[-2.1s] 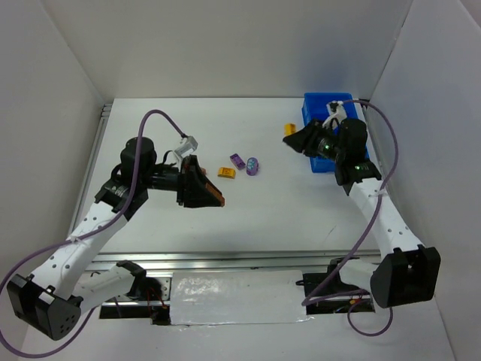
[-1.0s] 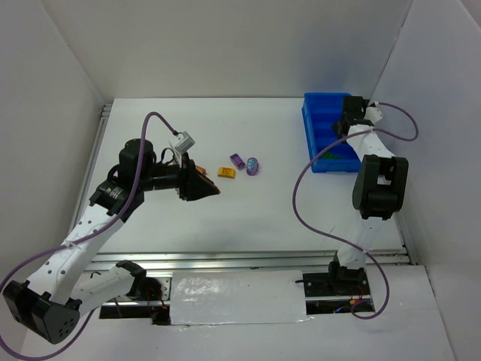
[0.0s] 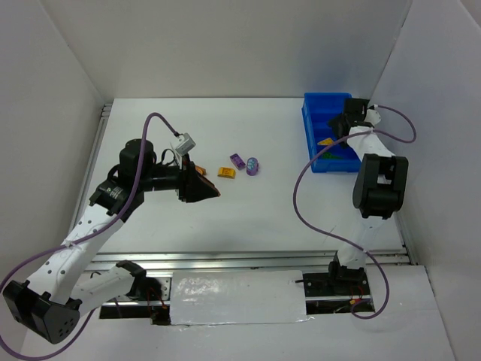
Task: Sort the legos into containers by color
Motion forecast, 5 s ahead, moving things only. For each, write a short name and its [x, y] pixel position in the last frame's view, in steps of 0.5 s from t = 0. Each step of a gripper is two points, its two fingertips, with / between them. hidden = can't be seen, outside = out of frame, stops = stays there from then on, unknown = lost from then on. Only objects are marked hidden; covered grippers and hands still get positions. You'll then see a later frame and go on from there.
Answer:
long brown lego plate: [210, 187] [213, 180] [215, 176] [218, 178] [221, 181] [221, 182] [221, 183] [220, 181] [219, 178] [218, 173] [238, 147]
robot's left gripper: [214, 187]/[218, 193] [218, 183]/[221, 189] [222, 170]/[225, 177] [226, 175]/[226, 182] [228, 183]/[227, 191] [228, 186]/[227, 193] [228, 186]/[227, 193] [227, 185]/[227, 193] [226, 181]/[224, 201] [224, 174]/[231, 188] [221, 166]/[232, 177]
robot's right gripper: [333, 126]/[342, 141] [309, 111]/[323, 128] [254, 157]/[264, 153] [243, 187]/[244, 174] [236, 190]/[235, 178] [224, 198]/[221, 186] [224, 201]/[223, 191] [224, 199]/[223, 191] [222, 198]/[221, 192] [220, 191]/[220, 185] [238, 160]/[241, 156]

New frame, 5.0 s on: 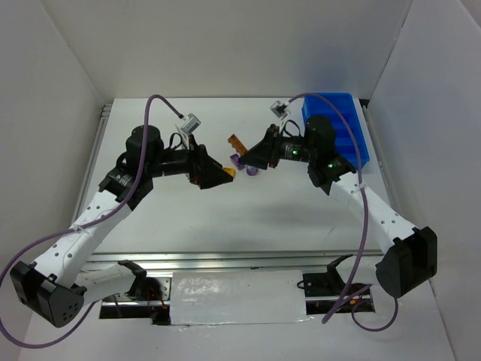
long brown lego plate: [238, 146] [281, 119] hidden hidden hidden hidden [328, 122] [327, 125] hidden [327, 125] [327, 125]
robot's left gripper: [221, 166]/[232, 177] [210, 156]/[227, 163] [181, 182]/[203, 190] [166, 183]/[192, 187] [165, 183]/[191, 187] [165, 183]/[191, 187] [166, 184]/[192, 187] [156, 184]/[183, 184] [185, 165]/[210, 164] [181, 174]/[205, 175] [179, 167]/[202, 169]
robot's right gripper: [238, 159]/[241, 156] [278, 128]/[285, 130] [329, 118]/[335, 125] [331, 117]/[335, 124] [331, 112]/[333, 120] [330, 115]/[332, 123] [328, 107]/[331, 122] [311, 101]/[317, 115] [255, 140]/[263, 147] [262, 152]/[273, 153] [260, 158]/[271, 161]

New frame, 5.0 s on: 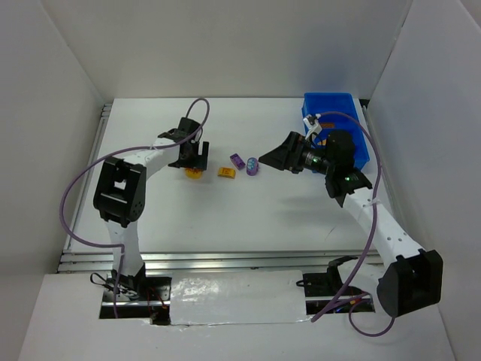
rounded yellow lego with orange pattern: [193, 171] [194, 171] [199, 175] [229, 177] [244, 184] [248, 186] [249, 186] [246, 189] [220, 189] [195, 189] [179, 189]
small brown lego plate: hidden hidden hidden [245, 175] [251, 182] [255, 186] [258, 184] [264, 170] [293, 153] [321, 136] [336, 126]
robot's left gripper: [180, 168]/[203, 170] [185, 172]/[206, 175] [187, 173]/[205, 175] [232, 171]/[245, 186] [243, 179]/[252, 196] [246, 181]/[254, 199] [247, 179]/[256, 198] [245, 182]/[253, 200] [215, 167]/[233, 177] [170, 179]/[192, 184] [164, 187]/[186, 192]
robot's right gripper: [260, 158]/[271, 161] [259, 158]/[270, 162] [260, 157]/[272, 161] [264, 156]/[276, 162] [255, 172]/[265, 176] [248, 185]/[258, 188] [253, 184]/[259, 185] [259, 172]/[263, 173] [301, 140]/[306, 145] [331, 123]/[336, 130] [336, 122]/[340, 130]

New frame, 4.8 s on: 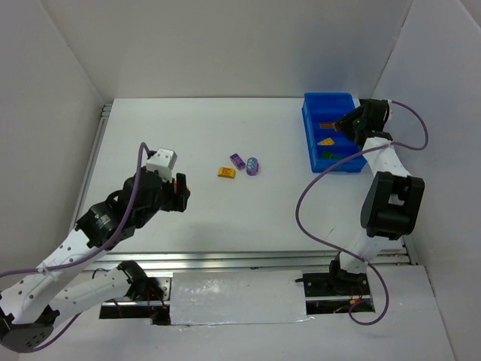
rounded yellow lego with orange pattern: [181, 189] [179, 188] [178, 187] [179, 187] [179, 187] [179, 188] [180, 188] [181, 188] [182, 189] [185, 184] [218, 179]
robot's left gripper: [167, 187]/[189, 191] [165, 187]/[187, 191] [164, 186]/[186, 191] [166, 186]/[188, 191] [165, 186]/[187, 191] [165, 186]/[187, 191] [167, 187]/[188, 192] [168, 187]/[190, 192] [169, 187]/[190, 192] [174, 181]/[194, 187] [219, 175]/[228, 187]
robot's right gripper: [337, 120]/[342, 127] [337, 121]/[341, 129] [339, 118]/[343, 126] [339, 117]/[343, 125] [338, 120]/[341, 128] [334, 119]/[336, 127] [333, 117]/[335, 125] [333, 113]/[334, 121] [332, 106]/[334, 124] [319, 100]/[326, 119] [259, 155]/[266, 154]

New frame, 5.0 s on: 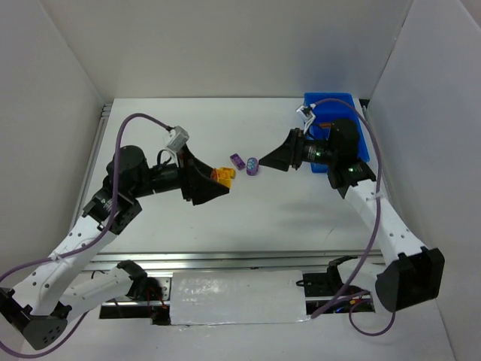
rounded yellow lego with orange pattern: [221, 179] [224, 184] [223, 187] [236, 199] [238, 199] [236, 199] [234, 197] [247, 175] [292, 146] [330, 129] [335, 129]
robot's left gripper: [222, 175]/[229, 189] [226, 181]/[228, 199] [221, 178]/[231, 197] [237, 191]/[246, 212] [235, 185]/[245, 207] [232, 184]/[242, 207] [231, 182]/[241, 204] [223, 174]/[241, 199] [185, 168]/[214, 179] [165, 184]/[194, 194] [171, 187]/[199, 198]
robot's right gripper: [259, 160]/[265, 157] [244, 181]/[246, 176] [235, 173]/[248, 175] [227, 185]/[243, 184] [232, 187]/[249, 185] [229, 193]/[237, 191] [229, 196]/[237, 195] [232, 187]/[240, 185] [301, 137]/[310, 141] [334, 122]/[340, 128] [337, 124]/[342, 131]

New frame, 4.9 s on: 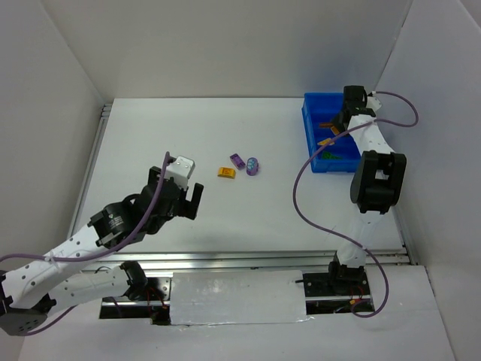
rounded yellow lego with orange pattern: [336, 129] [333, 129] [331, 129] [330, 129] [330, 130] [332, 134] [337, 138] [342, 140] stops
robot's left gripper: [170, 186]/[198, 197] [172, 187]/[200, 198] [173, 187]/[201, 199] [174, 188]/[201, 199] [174, 188]/[202, 200] [175, 188]/[203, 200] [175, 189]/[202, 201] [183, 181]/[210, 183] [212, 161]/[236, 162] [215, 172]/[236, 173] [218, 171]/[235, 172]
robot's right gripper: [338, 125]/[344, 131] [334, 126]/[340, 132] [333, 125]/[339, 132] [332, 125]/[337, 131] [332, 122]/[337, 129] [332, 133]/[338, 139] [332, 121]/[344, 137] [316, 126]/[331, 144] [300, 147]/[314, 160] [297, 148]/[310, 160] [297, 149]/[310, 161]

